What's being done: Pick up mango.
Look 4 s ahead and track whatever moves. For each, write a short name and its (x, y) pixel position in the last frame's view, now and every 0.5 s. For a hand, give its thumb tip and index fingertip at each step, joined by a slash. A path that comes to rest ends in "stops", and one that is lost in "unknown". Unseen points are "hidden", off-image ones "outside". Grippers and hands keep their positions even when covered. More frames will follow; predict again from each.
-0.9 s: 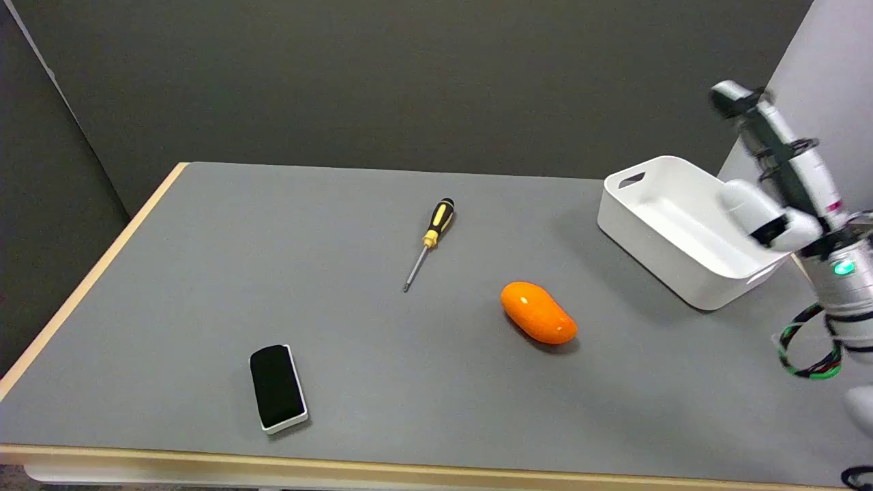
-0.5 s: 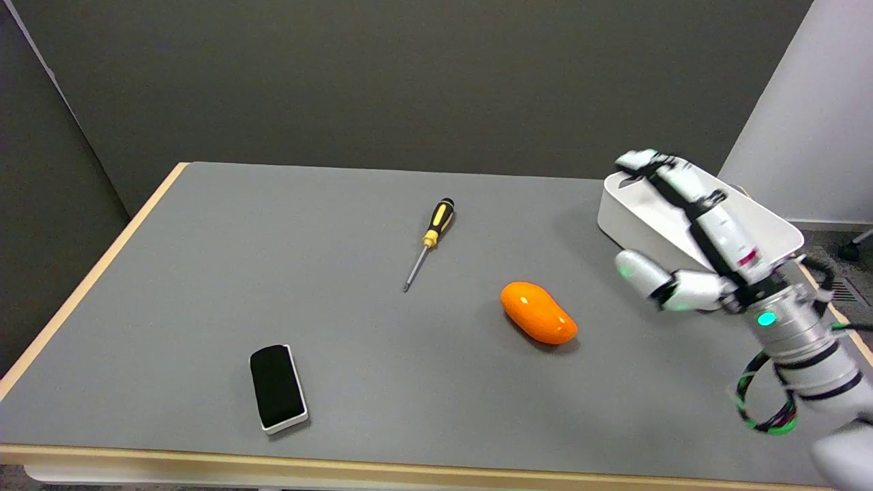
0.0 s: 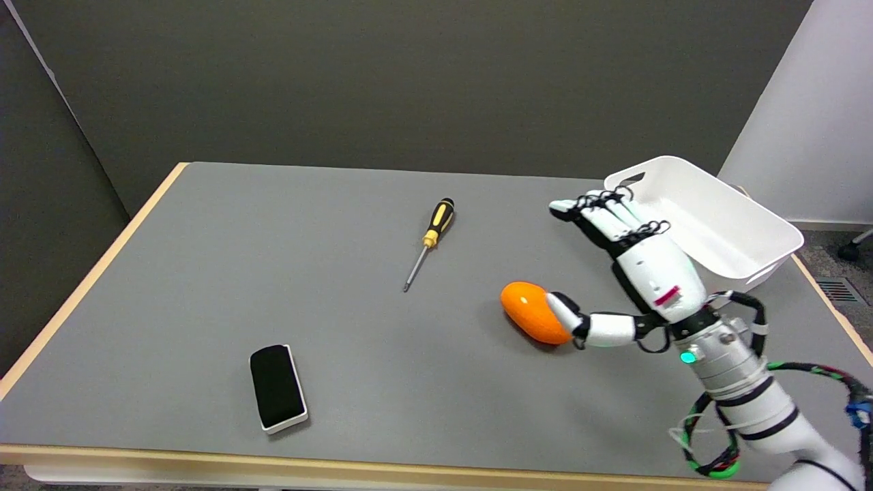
orange mango: (539, 312) (539, 312) (539, 312) (539, 312) (539, 312) (539, 322) (547, 320) (541, 304) (537, 265)
white five-fingered robot hand: (550, 295)/(551, 206) (506, 303)/(516, 218) (492, 324)/(511, 244) (484, 330)/(510, 255) (484, 330)/(510, 261) (497, 328)/(513, 280) (507, 322)/(513, 305) (500, 305)/(504, 287) (494, 265)/(498, 245)

